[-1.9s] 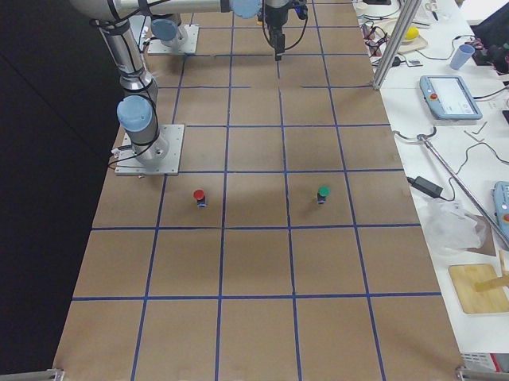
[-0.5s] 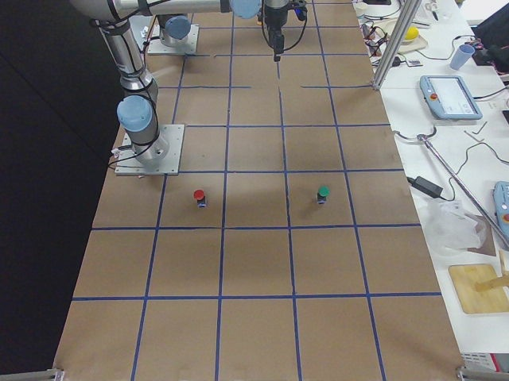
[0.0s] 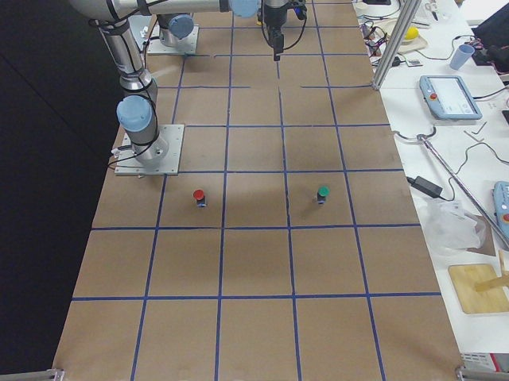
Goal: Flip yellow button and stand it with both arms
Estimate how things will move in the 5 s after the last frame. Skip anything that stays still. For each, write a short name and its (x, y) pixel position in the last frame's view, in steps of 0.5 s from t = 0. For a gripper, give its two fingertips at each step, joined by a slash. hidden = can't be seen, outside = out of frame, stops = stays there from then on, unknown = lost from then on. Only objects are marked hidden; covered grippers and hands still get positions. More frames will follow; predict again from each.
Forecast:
left gripper: (277, 61)/(277, 56) (277, 62)/(277, 56) (277, 62)/(277, 57) (278, 62)/(278, 57) (278, 61)/(278, 56) (279, 60)/(279, 54) (279, 58)/(279, 53) (279, 54)/(278, 49) (281, 37)/(278, 33) (283, 19)/(277, 18) (285, 10)/(277, 9)

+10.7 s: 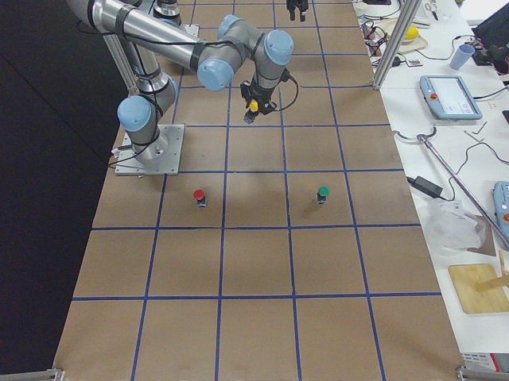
yellow push button: (251, 112) (252, 135) (253, 157) (253, 177) (248, 190) (247, 198) (250, 198) (254, 199) stops
left gripper: (247, 113)/(255, 117) (248, 135)/(256, 138) (249, 157)/(257, 159) (248, 177)/(256, 178) (246, 192)/(250, 189) (246, 202)/(248, 197) (249, 204)/(251, 198) (252, 205)/(254, 200) (261, 181)/(268, 175) (274, 143)/(289, 135) (286, 104)/(310, 95)

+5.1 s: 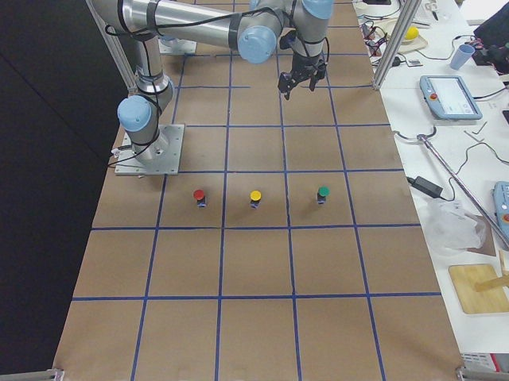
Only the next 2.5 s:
left gripper: (287, 99)/(313, 90) (302, 83)/(305, 71) (314, 69)/(298, 54) (303, 63)/(293, 51) (292, 57)/(288, 49) (285, 53)/(285, 48)

